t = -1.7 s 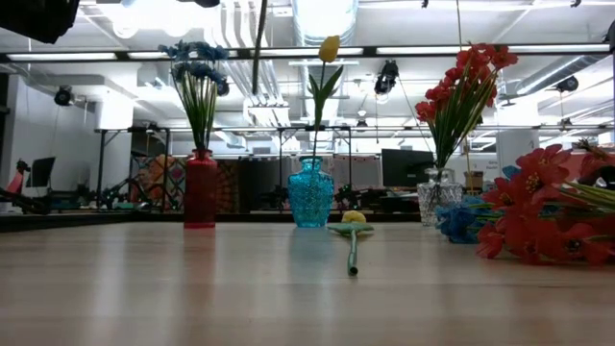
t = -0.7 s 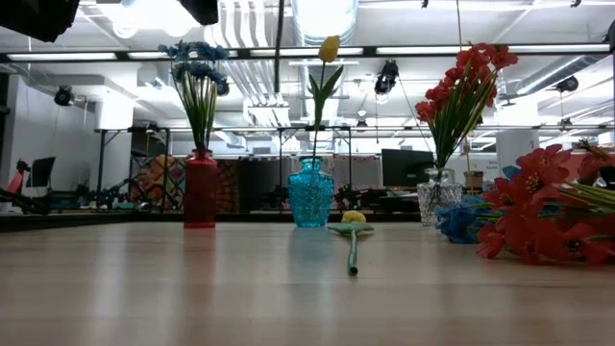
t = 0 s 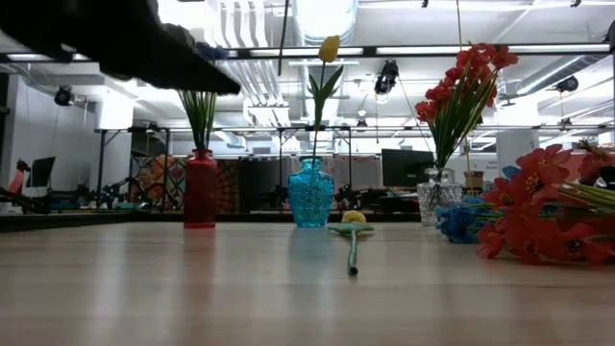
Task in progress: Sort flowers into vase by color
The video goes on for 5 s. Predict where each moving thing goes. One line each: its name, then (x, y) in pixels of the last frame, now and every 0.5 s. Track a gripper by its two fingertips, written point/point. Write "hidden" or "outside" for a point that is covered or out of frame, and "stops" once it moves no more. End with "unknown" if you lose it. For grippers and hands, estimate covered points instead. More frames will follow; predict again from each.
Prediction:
yellow tulip: (286, 8) (279, 17) (283, 38) (286, 56) (289, 70) (288, 77) (292, 94) (295, 115) (296, 125) stops
robot's left gripper: (234, 86)/(225, 82) (215, 126)/(203, 128) (212, 132)/(201, 134) (209, 138)/(198, 141) (208, 139)/(197, 142) (208, 139)/(197, 142) (208, 139)/(197, 142) (208, 139)/(197, 142) (208, 140)/(198, 142) (211, 136)/(202, 138) (230, 94)/(223, 88)
robot's right gripper: outside outside (275, 39)/(275, 39) (278, 54)/(279, 54) (280, 64)/(281, 64) (278, 69)/(279, 69) (281, 74)/(284, 74) (281, 74)/(288, 75) (292, 46)/(301, 50) outside outside/(409, 1)

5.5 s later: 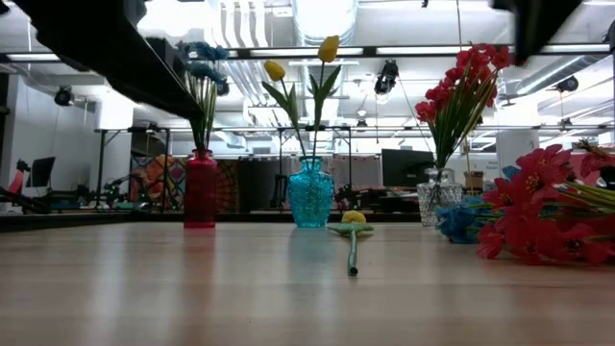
blue flower bunch: (514, 221) (514, 221) (507, 221) (500, 220) (486, 146) (472, 72) (464, 13) (451, 10) (346, 13) (353, 14) (377, 10)
red flower bunch: (559, 210) (559, 210) (551, 212) (542, 214) (514, 213) (487, 212) (463, 213) (455, 220) stops
robot's left gripper: (197, 113)/(182, 100) (209, 84)/(194, 71) (216, 82)/(206, 72) (217, 82)/(207, 73) (223, 78)/(216, 70) (237, 57)/(235, 48) (261, 7)/outside outside outside outside (262, 7)/outside
robot's right gripper: (533, 57)/(519, 69) (605, 169)/(582, 162) (553, 229)/(540, 220) (535, 226)/(533, 225) (501, 162)/(501, 162) (479, 87)/(479, 87) outside outside outside outside outside

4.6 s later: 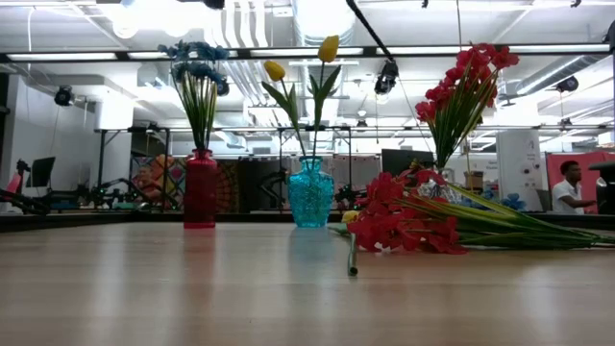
blue flower bunch: (357, 13) (382, 10) (360, 10) (337, 10) (325, 12) (311, 14) (296, 14) (237, 12) (191, 13) (186, 29) (195, 43)
robot's left gripper: outside (260, 12)/outside outside outside outside outside outside outside outside (192, 27)/(192, 27) (202, 33)/(202, 33)
robot's right gripper: outside outside outside outside outside outside outside outside outside outside outside/(311, 12)

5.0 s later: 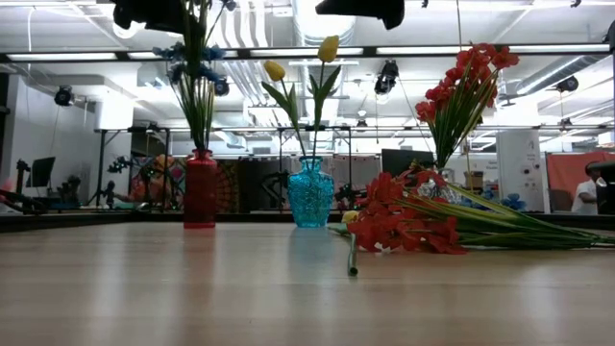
blue flower bunch: (195, 43) (201, 50) (203, 55) (205, 60) (208, 64) (209, 65) (208, 70) (208, 74) (208, 79) (208, 86) (208, 93)
robot's left gripper: (202, 33)/(202, 33) (208, 35)/(208, 35) (208, 38)/(209, 38) (211, 43)/(211, 43) (214, 47)/(214, 47) (215, 47)/(215, 47) (215, 54)/(216, 54) (215, 57)/(215, 57) (212, 68)/(213, 68) (213, 77)/(213, 77) (215, 93)/(215, 93)
robot's right gripper: outside/(311, 12) outside/(319, 12) (316, 20)/(324, 29) (321, 49)/(330, 53) (323, 52)/(331, 56) stops

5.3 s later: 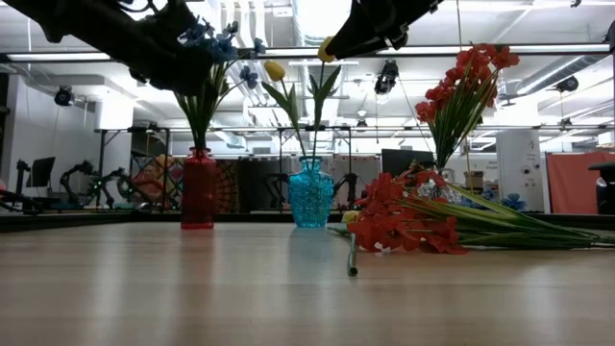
robot's left gripper: (215, 95)/(215, 95) (212, 93)/(219, 95) (205, 83)/(218, 90) (201, 66)/(213, 74) (199, 46)/(208, 51) (196, 11)/(203, 8) outside (143, 1)/outside (89, 79)/(74, 67) (92, 90)/(75, 83) (100, 93)/(83, 91)
robot's right gripper: (324, 55)/(332, 59) (324, 55)/(332, 59) (324, 55)/(332, 59) (324, 55)/(332, 59) (324, 55)/(332, 59) (324, 55)/(332, 59) (326, 60)/(335, 63) (332, 58)/(341, 62) (373, 69)/(377, 81) (410, 101)/(423, 116) (388, 150)/(408, 158)

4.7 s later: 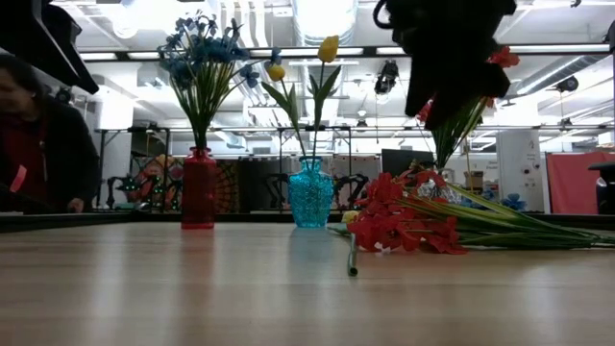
yellow tulip: (353, 234) (353, 234) (353, 234) (353, 234) (353, 234) (353, 234) (353, 234) (362, 236) (365, 201) (335, 108) (312, 36)
red flower bunch: (455, 220) (455, 220) (455, 220) (455, 220) (455, 220) (455, 220) (455, 220) (460, 220) (472, 220) (484, 221) (493, 222)
robot's left gripper: (94, 89)/(76, 84) (100, 103)/(83, 106) (91, 131)/(68, 139) (86, 129)/(59, 136) (86, 133)/(61, 139) (87, 132)/(61, 139) (87, 132)/(61, 139) (87, 133)/(62, 139) (86, 129)/(62, 133) (124, 43)/(96, 45) outside
robot's right gripper: (403, 121)/(420, 133) (357, 158)/(379, 164) (336, 199)/(359, 200) (329, 201)/(352, 203) (327, 206)/(351, 209) (325, 211)/(360, 215) (321, 223)/(351, 226) (326, 239)/(346, 239) (331, 234)/(331, 234) (281, 96)/(281, 96) outside

